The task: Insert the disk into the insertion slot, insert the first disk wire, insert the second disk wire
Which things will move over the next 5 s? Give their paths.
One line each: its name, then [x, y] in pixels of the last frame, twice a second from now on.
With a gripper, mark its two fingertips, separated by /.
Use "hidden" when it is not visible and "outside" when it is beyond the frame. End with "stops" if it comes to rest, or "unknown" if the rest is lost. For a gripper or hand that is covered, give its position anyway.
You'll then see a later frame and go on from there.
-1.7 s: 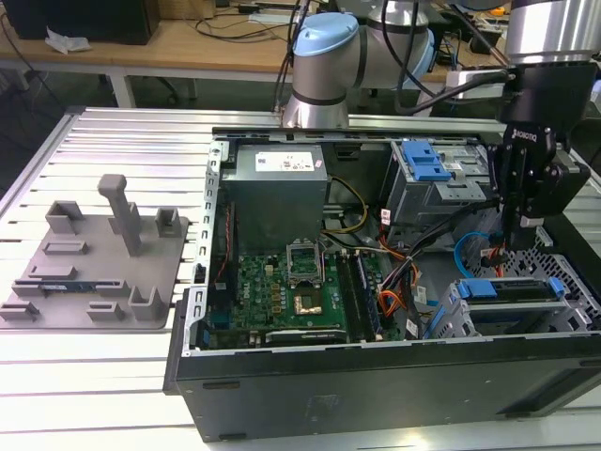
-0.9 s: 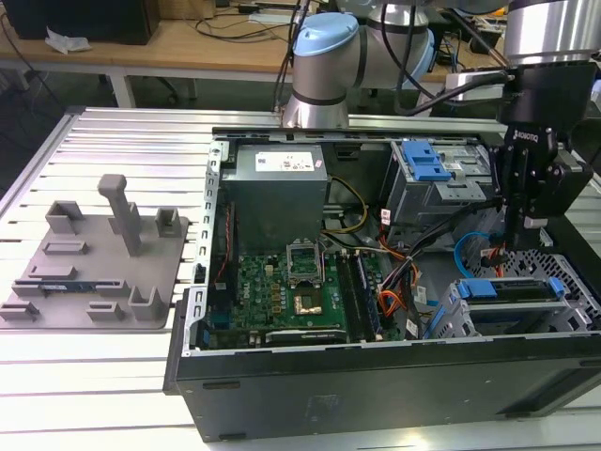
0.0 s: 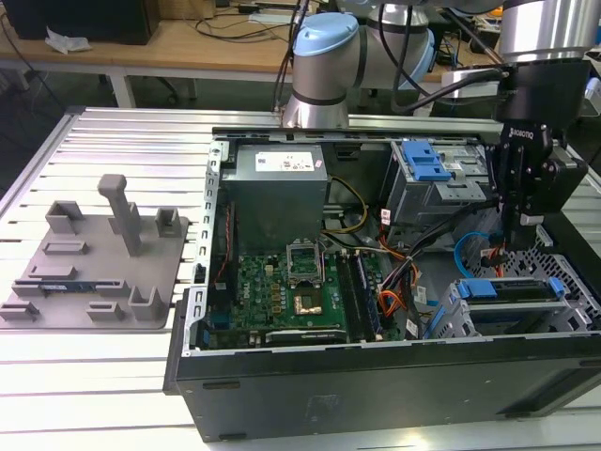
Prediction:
gripper: [512, 237]/[523, 245] [514, 239]/[521, 243] [516, 240]/[519, 242] [519, 241]/[522, 243] [518, 244]/[521, 247] [519, 247]/[523, 249] [514, 246]/[518, 249] [513, 249]/[516, 253] [510, 244]/[513, 248] [511, 239]/[514, 243] [515, 243]/[518, 247]

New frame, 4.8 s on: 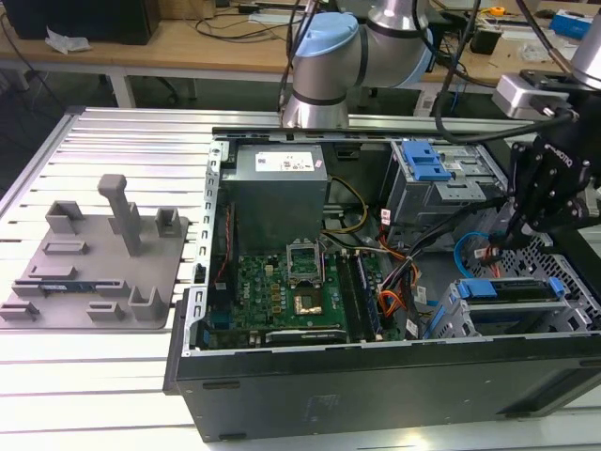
black disk power connector with red and orange wires: [506, 244] [510, 246] [512, 247] [515, 248] [519, 246] [525, 250] [530, 256] [531, 257] stops
gripper: [514, 240]/[516, 245] [517, 246]/[520, 250] [519, 247]/[522, 251] [520, 247]/[523, 252] [527, 243]/[530, 247] [532, 248]/[535, 253] [539, 254]/[542, 259] [541, 254]/[544, 259] stops

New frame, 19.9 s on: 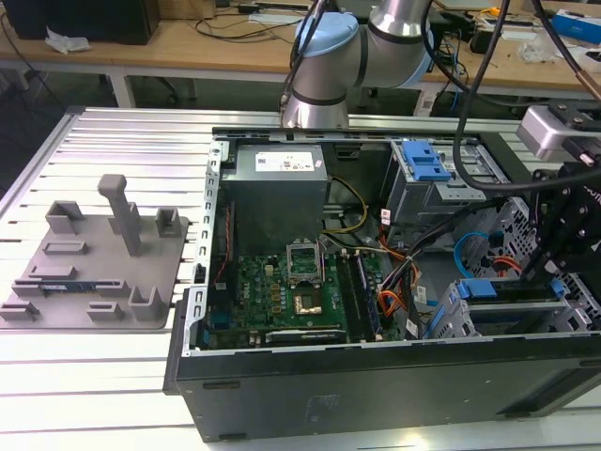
gripper: [536, 274]/[539, 279] [536, 275]/[539, 280] [535, 276]/[538, 281] [534, 277]/[537, 282] [531, 263]/[548, 288] [538, 249]/[556, 273] [539, 246]/[558, 270] [539, 246]/[558, 270] [539, 246]/[558, 270] [545, 246]/[564, 270] [538, 232]/[557, 253]

